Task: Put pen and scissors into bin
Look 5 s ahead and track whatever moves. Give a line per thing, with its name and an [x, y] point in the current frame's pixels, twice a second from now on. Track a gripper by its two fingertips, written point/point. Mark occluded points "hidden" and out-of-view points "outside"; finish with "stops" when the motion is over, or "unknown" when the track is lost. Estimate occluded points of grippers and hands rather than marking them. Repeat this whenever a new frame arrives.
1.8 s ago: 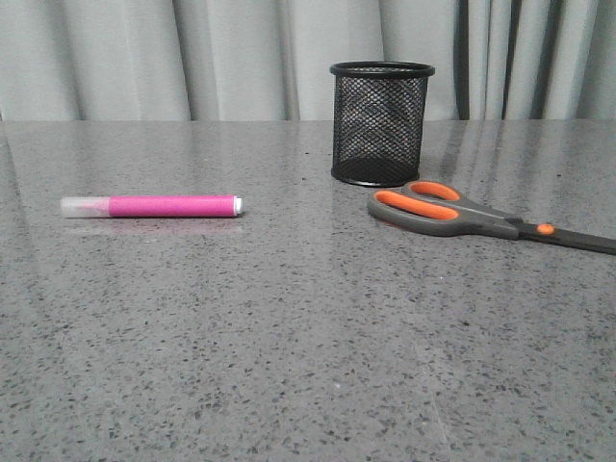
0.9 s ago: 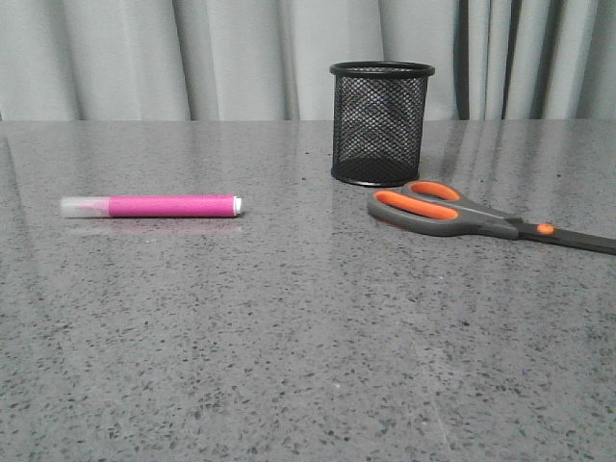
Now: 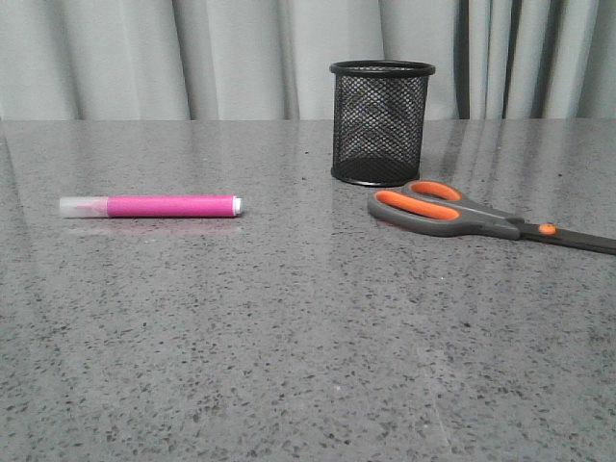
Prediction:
pink pen: [151, 207] [151, 207] [151, 207] [151, 207] [151, 207] [160, 189] [205, 98] [275, 22] [400, 11] [387, 68] [379, 102]
robot's left gripper: outside outside outside [26, 55]/[47, 62] [174, 162]/[169, 184] [191, 198]/[183, 224] [183, 210]/[180, 217] outside outside [445, 16]/[457, 17] outside

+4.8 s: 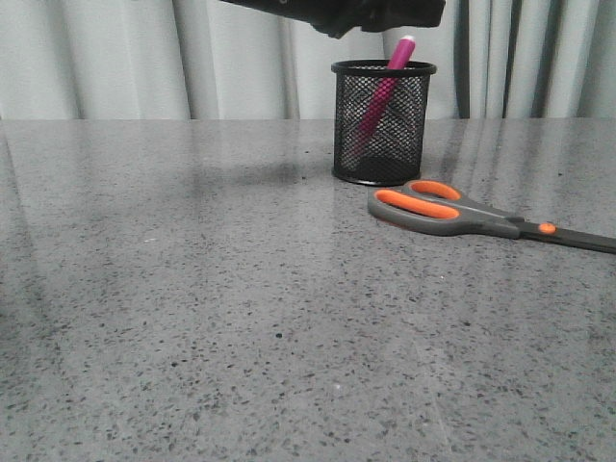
grey and orange scissors: [493, 219] [493, 219] [493, 219] [493, 219] [493, 219] [493, 219] [493, 219] [492, 221] [467, 19] [406, 6] [381, 23]
robot's left gripper: [418, 17]/[447, 18] outside outside outside outside outside outside stops
robot's right gripper: outside outside outside [507, 194]/[536, 173] [479, 223]/[506, 203] [470, 235]/[492, 210] [475, 243]/[495, 217] [481, 234]/[489, 224] [443, 13]/[461, 9] outside outside

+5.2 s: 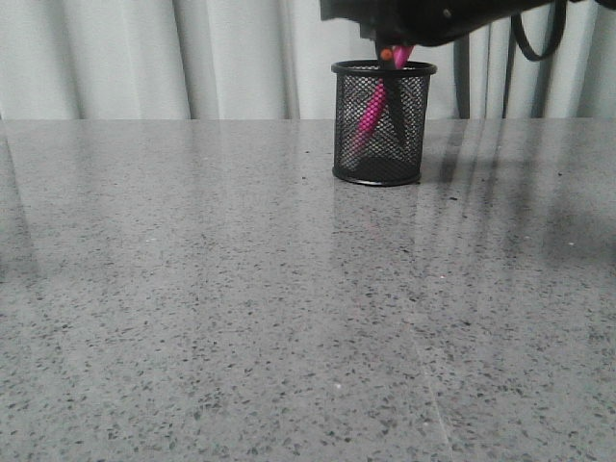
grey and orange scissors: [381, 38] [374, 64] [364, 75] stops
robot's right gripper: [365, 28]/[386, 26] [353, 42]/[392, 38] outside outside outside stops

